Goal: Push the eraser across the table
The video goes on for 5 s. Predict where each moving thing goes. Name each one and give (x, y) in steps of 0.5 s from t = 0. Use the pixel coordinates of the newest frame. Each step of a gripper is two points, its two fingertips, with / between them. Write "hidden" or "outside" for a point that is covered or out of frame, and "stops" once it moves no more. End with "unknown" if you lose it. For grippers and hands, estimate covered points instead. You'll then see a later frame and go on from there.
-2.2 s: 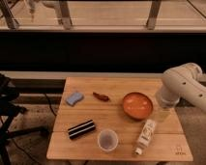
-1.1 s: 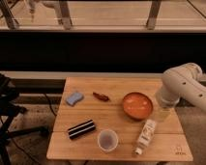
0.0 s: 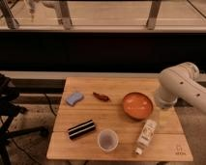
robot's right gripper: (159, 123)/(151, 94) (158, 124)/(149, 95) (158, 124)/(148, 95) (158, 124)/(147, 95) (158, 125)/(146, 96) (157, 125)/(145, 96) (157, 126)/(145, 96) (158, 126)/(144, 96) (158, 127)/(144, 97) (158, 127)/(143, 97) (158, 127)/(142, 97)

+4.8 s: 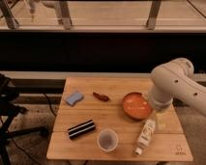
robot's right gripper: (158, 127)/(143, 97) (158, 128)/(142, 98) (157, 128)/(141, 98) (157, 128)/(140, 98) (157, 129)/(139, 99) (156, 129)/(138, 99) (156, 129)/(136, 99) (155, 129)/(135, 100) (154, 129)/(133, 100) (152, 130)/(131, 100) (150, 130)/(129, 101)

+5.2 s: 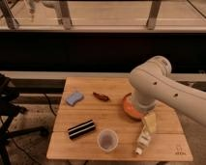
robot's right gripper: (149, 130)/(128, 101) (145, 131)/(124, 102) (141, 132)/(120, 104) (134, 133)/(113, 105) (129, 133)/(109, 106) (125, 133)/(104, 107) (120, 133)/(100, 107) (118, 133)/(97, 108) (115, 134)/(95, 109) (113, 133)/(93, 110) (110, 132)/(93, 113)

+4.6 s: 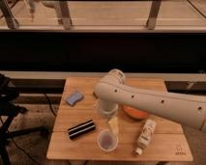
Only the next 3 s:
black eraser with white stripes: (82, 130) (82, 130) (82, 130) (82, 130) (82, 130) (80, 130) (77, 130)
robot's right gripper: (112, 133)/(93, 110) (109, 131)/(93, 114) (103, 127)/(95, 118) (96, 125)/(95, 124) (93, 128)/(92, 127) (91, 129)/(90, 128) (86, 128)/(85, 127)

